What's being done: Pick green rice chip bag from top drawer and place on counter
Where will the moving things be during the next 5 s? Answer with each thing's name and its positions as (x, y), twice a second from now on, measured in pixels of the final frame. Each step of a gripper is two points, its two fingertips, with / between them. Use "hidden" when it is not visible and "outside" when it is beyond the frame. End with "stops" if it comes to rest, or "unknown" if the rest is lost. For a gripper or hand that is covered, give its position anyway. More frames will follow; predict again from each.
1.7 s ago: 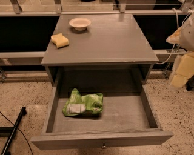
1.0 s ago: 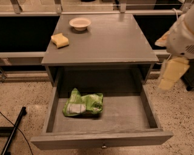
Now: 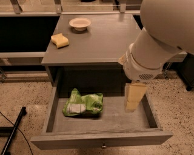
green rice chip bag: (83, 104) (83, 104) (83, 104) (83, 104) (83, 104) (83, 104) (80, 105) (76, 106) (75, 104) (75, 102) (80, 100)
robot gripper with yellow fingers: (129, 111)/(119, 61) (114, 112)/(107, 65) (99, 113)/(96, 70) (88, 114)/(87, 74) (86, 119)/(86, 82) (86, 122)/(87, 88) (84, 119)/(85, 93) (80, 115)/(82, 97) (80, 111)/(81, 98) (82, 109)/(83, 97) (88, 107)/(89, 94)

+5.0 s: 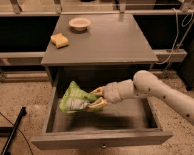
green rice chip bag: (80, 100) (87, 88) (95, 77) (103, 64) (112, 48) (121, 33) (122, 29) (121, 37) (121, 44) stops
robot gripper with yellow fingers: (88, 107)/(89, 94) (95, 93)/(95, 81) (102, 80)/(101, 68) (110, 66)/(108, 55) (116, 51)/(116, 41) (123, 35)/(124, 28) (122, 30)/(124, 24) (116, 32)/(122, 23) (112, 34)/(123, 21) (113, 35)/(126, 21) (117, 37)/(131, 22)

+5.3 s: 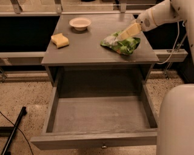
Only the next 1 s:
robot gripper with yellow fingers: (118, 39)/(131, 22) (118, 41)/(129, 19) (123, 45)/(132, 13)

